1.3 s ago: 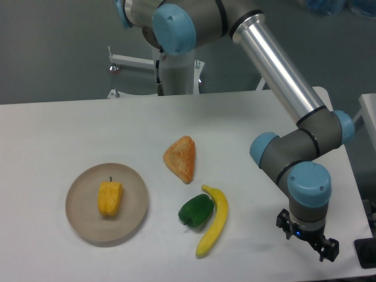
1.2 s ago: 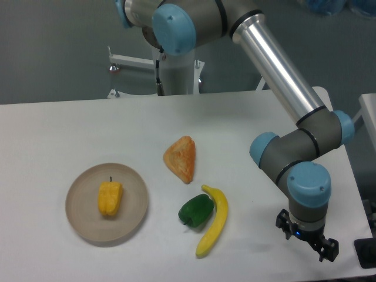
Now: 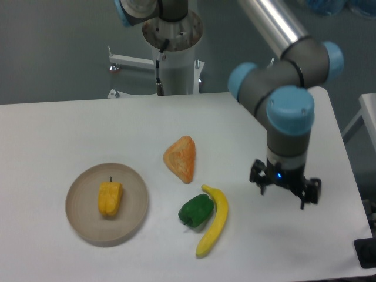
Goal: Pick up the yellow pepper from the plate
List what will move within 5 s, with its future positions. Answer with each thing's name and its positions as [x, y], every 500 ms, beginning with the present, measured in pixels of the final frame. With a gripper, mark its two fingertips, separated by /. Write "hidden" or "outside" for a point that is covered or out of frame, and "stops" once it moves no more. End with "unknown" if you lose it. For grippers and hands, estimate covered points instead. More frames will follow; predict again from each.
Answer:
yellow bell pepper: [110, 198] [110, 198] [110, 198] [110, 198] [110, 198] [110, 198] [110, 198] [110, 198] [112, 198] [116, 197] [202, 192]
gripper: [302, 209]/[266, 196] [264, 169]/[226, 164] [189, 173]/[153, 170] [136, 184]/[101, 179] [122, 189]/[90, 184] [125, 190]/[94, 185] [127, 194]/[95, 189] [126, 193]/[97, 188] [120, 193]/[102, 190] [119, 193]/[105, 189] [206, 186]/[191, 180]

